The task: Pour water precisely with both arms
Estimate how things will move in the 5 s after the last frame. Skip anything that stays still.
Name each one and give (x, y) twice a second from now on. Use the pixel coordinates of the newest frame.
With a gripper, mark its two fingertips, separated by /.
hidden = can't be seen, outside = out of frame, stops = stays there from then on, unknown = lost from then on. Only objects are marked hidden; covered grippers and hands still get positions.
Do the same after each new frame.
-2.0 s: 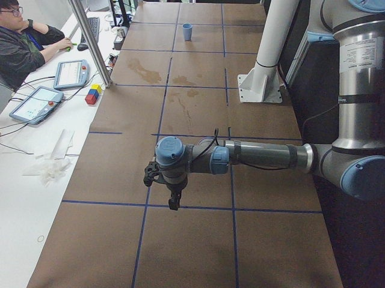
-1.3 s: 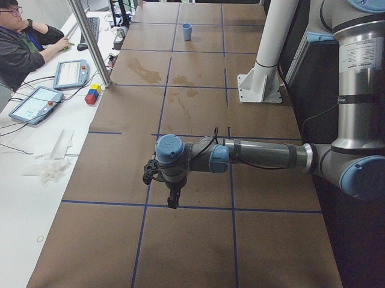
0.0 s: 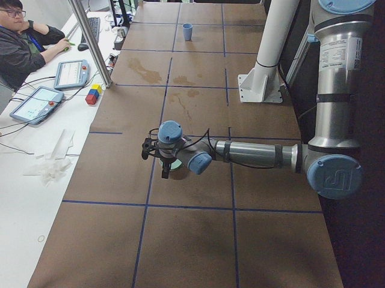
light green bowl: (170, 163) (170, 163) (170, 163) (170, 163) (170, 161) (169, 155) (166, 117) (174, 90) (181, 79) (183, 81) (183, 83)
robot's left gripper: (165, 176)/(169, 158) (169, 173)/(171, 157) (171, 177)/(173, 161) (174, 178)/(176, 163) (175, 171)/(175, 169) (171, 161)/(172, 160) (167, 124)/(167, 124) (179, 94)/(179, 94) (185, 88)/(185, 88) (185, 89)/(185, 89) (185, 92)/(185, 91)

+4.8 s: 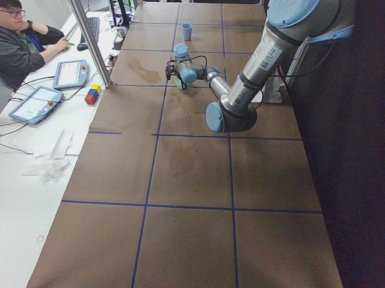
robot's left gripper: (185, 91)/(185, 91) (185, 93)/(185, 89) (181, 94)/(181, 82) (174, 104)/(175, 91) stops
robot's right gripper: (195, 3)/outside (195, 3)/outside (194, 2)/outside (193, 1)/outside (193, 8)/(192, 5) (195, 19)/(195, 15) (195, 26)/(194, 21) (194, 31)/(194, 25) (191, 37)/(191, 31) stops

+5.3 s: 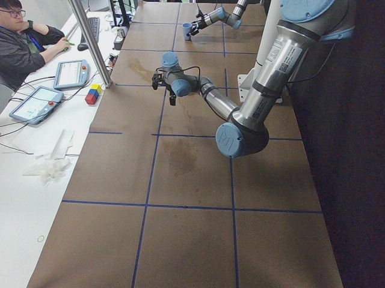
blue cup: (187, 32) (186, 31) (185, 29) (183, 25) (179, 30) (174, 40) (175, 48) (178, 54) (179, 56) stops
robot's right gripper: (187, 36)/(187, 29) (184, 37)/(185, 31) (183, 37)/(183, 32) (181, 33)/(181, 28) (176, 36)/(175, 30) (171, 48)/(170, 40) (173, 58)/(172, 49) (176, 63)/(175, 53) (178, 64)/(177, 53) stops

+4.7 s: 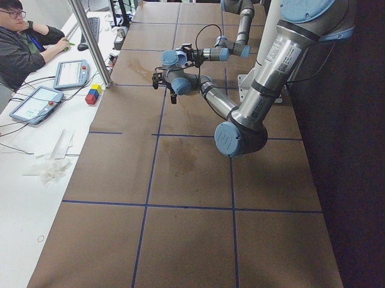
blue cup: (180, 58) (180, 58) (180, 58) (180, 58) (180, 57) (180, 55) (181, 54) (182, 54) (183, 48) (184, 39) (184, 31)
robot's right gripper: (178, 61)/(176, 51) (178, 61)/(176, 51) (178, 61)/(176, 51) (178, 61)/(176, 51) (178, 61)/(176, 51) (178, 61)/(175, 51) (179, 60)/(176, 49) (180, 64)/(179, 53) (180, 64)/(180, 58) (178, 54)/(178, 48) (182, 40)/(182, 34)

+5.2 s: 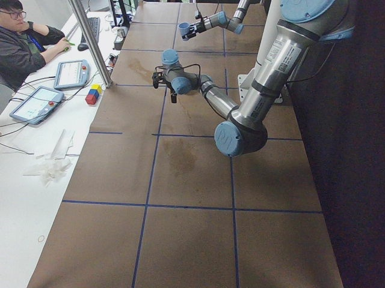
robot's right gripper: (182, 38)/(182, 33) (183, 37)/(183, 32) (185, 36)/(184, 30) (185, 36)/(185, 30) (186, 36)/(186, 30) (188, 37)/(188, 31) (192, 39)/(191, 34) (199, 38)/(197, 33) (202, 29)/(200, 25) (203, 26)/(200, 22) (198, 20)/(196, 16)

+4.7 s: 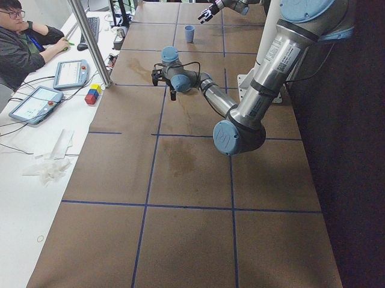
robot's left gripper: (175, 101)/(174, 88) (174, 100)/(174, 87) (175, 99)/(174, 86) (176, 99)/(175, 86) (178, 95)/(177, 83) (185, 92)/(182, 80) (188, 93)/(186, 83) (187, 92)/(186, 89) (187, 90)/(187, 90) (185, 89)/(185, 89) (179, 91)/(179, 91)
robot's right gripper: (202, 24)/(199, 20) (195, 17)/(193, 13) (188, 4)/(187, 1) outside outside outside stops

